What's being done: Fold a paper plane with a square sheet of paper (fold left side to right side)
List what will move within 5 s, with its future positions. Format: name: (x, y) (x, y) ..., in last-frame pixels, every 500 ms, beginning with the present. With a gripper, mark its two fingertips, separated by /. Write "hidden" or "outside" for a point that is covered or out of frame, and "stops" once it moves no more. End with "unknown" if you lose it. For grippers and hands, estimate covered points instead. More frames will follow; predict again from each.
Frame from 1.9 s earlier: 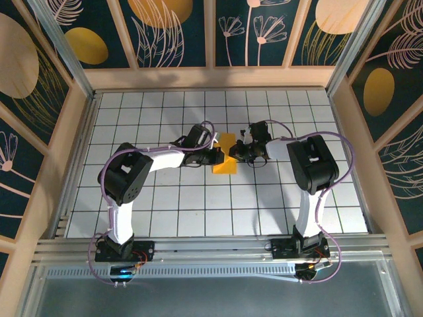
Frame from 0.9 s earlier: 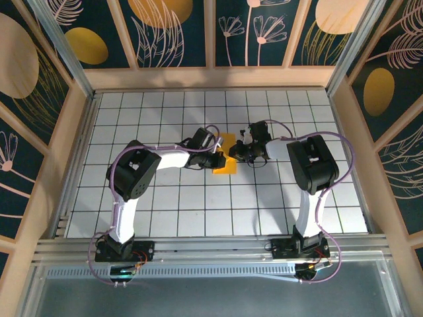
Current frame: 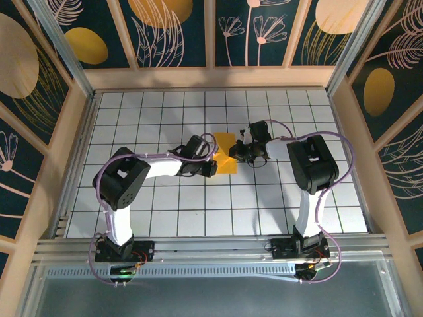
robot's left gripper: (215, 170)/(215, 170) (210, 173)/(210, 173) (202, 156)/(209, 156) (199, 150)/(208, 149) (211, 147)/(220, 146) (217, 153)/(222, 152) (218, 153)/(218, 153) (216, 152)/(216, 152) (216, 151)/(216, 151) (213, 155)/(214, 155) (202, 146)/(210, 144)
robot's right gripper: (229, 156)/(229, 156) (229, 156)/(229, 156) (231, 142)/(239, 145) (247, 142)/(262, 151) (251, 145)/(264, 155) (250, 145)/(261, 154) (244, 148)/(253, 154) (227, 146)/(235, 152) (221, 143)/(227, 147) (221, 147)/(225, 150) (224, 146)/(225, 146)

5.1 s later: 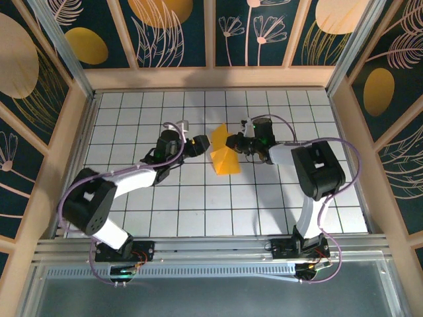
orange paper sheet: (224, 151) (225, 114) (223, 107) (224, 112) (220, 121) (209, 138) (198, 155) (202, 158) (207, 159) stops
robot's left gripper: (197, 142)/(208, 139) (182, 127)/(195, 124) (216, 127)/(221, 125) (221, 124)/(222, 123) (219, 127)/(219, 127) (207, 141)/(207, 141) (193, 164)/(194, 164) (198, 169)/(202, 170) (211, 169)/(222, 170) (208, 151)/(221, 149) (172, 152)/(183, 143)
robot's right gripper: (224, 143)/(225, 143) (233, 112)/(233, 112) (231, 102)/(231, 102) (231, 104)/(231, 104) (239, 105)/(244, 108) (264, 120)/(286, 125) (274, 125)/(298, 130) (273, 126)/(297, 131) (270, 128)/(293, 133) (259, 133)/(278, 137) (244, 144)/(250, 147)

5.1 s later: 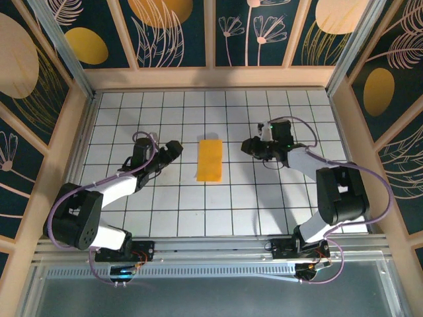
robot's left gripper: (169, 155)/(180, 146) (171, 158)/(181, 149) (175, 160)/(184, 152) (182, 162)/(189, 156) (193, 164)/(200, 159) (196, 163)/(201, 160) (199, 163)/(203, 162) (201, 162)/(201, 162) stops
robot's right gripper: (240, 148)/(243, 150) (224, 159)/(224, 159) (221, 163)/(221, 163) (221, 163)/(221, 163) (221, 163)/(221, 163) (221, 163)/(221, 163) (221, 163)/(221, 163) (221, 162)/(222, 162) (222, 160)/(233, 157) (211, 188)/(224, 174) (203, 178)/(213, 168)

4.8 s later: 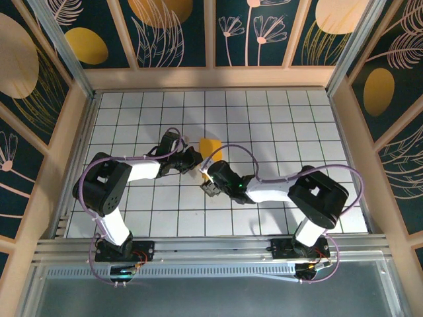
robot's left gripper: (203, 161)/(203, 161) (201, 162)/(203, 160) (191, 151)/(193, 149) (208, 153)/(209, 152) (208, 160)/(208, 160) (208, 159)/(208, 159) (208, 158)/(208, 158) (208, 158)/(208, 158) (208, 158)/(208, 158) (208, 157)/(209, 157) (202, 150)/(202, 150)
robot's right gripper: (205, 183)/(218, 170) (208, 174)/(209, 174) (212, 173)/(212, 173) (210, 180)/(210, 179) (211, 180)/(211, 180) (216, 177)/(216, 177) (218, 174)/(218, 174) stops

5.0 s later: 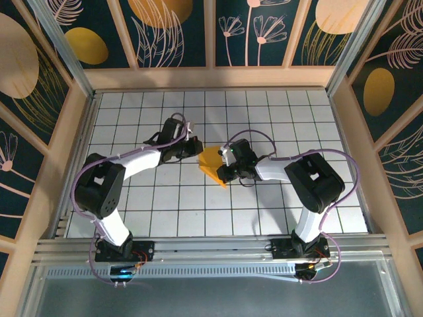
robot's left gripper: (202, 148)/(202, 148) (210, 165)/(210, 165) (212, 169)/(212, 169) (210, 171)/(210, 171) stops
robot's right gripper: (218, 175)/(219, 175) (218, 175)/(219, 175) (218, 175)/(219, 175) (218, 175)/(219, 175) (218, 175)/(219, 175) (218, 174)/(219, 174) (218, 169)/(225, 167) (222, 169)/(222, 169) (221, 181)/(221, 181) (221, 184)/(222, 184) (222, 185)/(222, 185)

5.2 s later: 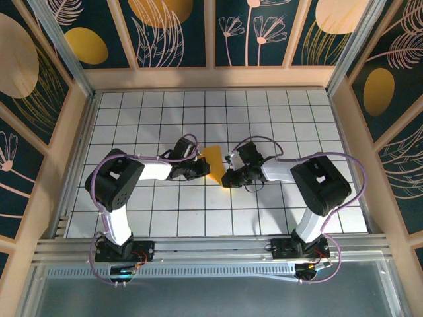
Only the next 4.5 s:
robot's left gripper: (209, 171)/(209, 171) (208, 168)/(208, 167) (215, 176)/(216, 176) (216, 176)/(216, 176) (210, 174)/(210, 174) (194, 163)/(194, 163) (200, 160)/(200, 160) (213, 171)/(214, 171) stops

